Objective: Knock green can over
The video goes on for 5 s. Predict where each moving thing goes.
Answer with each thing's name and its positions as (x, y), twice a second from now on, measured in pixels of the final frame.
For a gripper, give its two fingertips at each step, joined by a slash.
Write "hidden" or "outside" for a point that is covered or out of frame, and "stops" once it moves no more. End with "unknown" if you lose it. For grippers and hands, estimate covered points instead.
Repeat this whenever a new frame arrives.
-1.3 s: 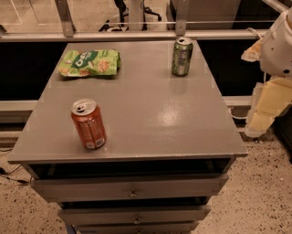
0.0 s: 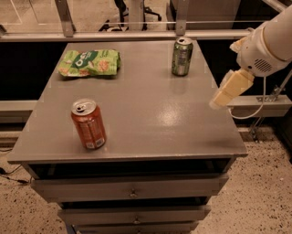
green can: (182, 57) (182, 57) (182, 57) (182, 57) (182, 57) (182, 57) (180, 57) (176, 58) (174, 59) (171, 59) (169, 59)
robot gripper: (213, 106)/(230, 47) (204, 99)/(225, 45) (195, 92)/(220, 43) (187, 86)/(214, 42) (180, 81)/(206, 42) (173, 77)/(199, 41) (169, 72)/(190, 44) (167, 67)/(179, 49) (166, 67)/(173, 52) (165, 70)/(169, 53) (164, 72)/(165, 54)

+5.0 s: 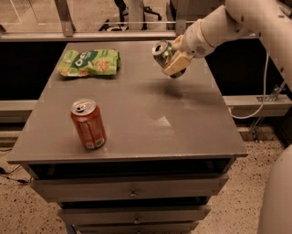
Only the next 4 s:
green can: (169, 59) (166, 69) (162, 78) (159, 85) (156, 88) (154, 89) (142, 82) (143, 83) (146, 85)
robot gripper: (164, 72)/(165, 54) (165, 82)/(160, 61) (166, 92)/(155, 69) (165, 98)/(150, 77) (164, 102)/(147, 80) (177, 105)/(139, 72) (183, 105)/(137, 69) (183, 103)/(141, 61) (179, 97)/(157, 43)

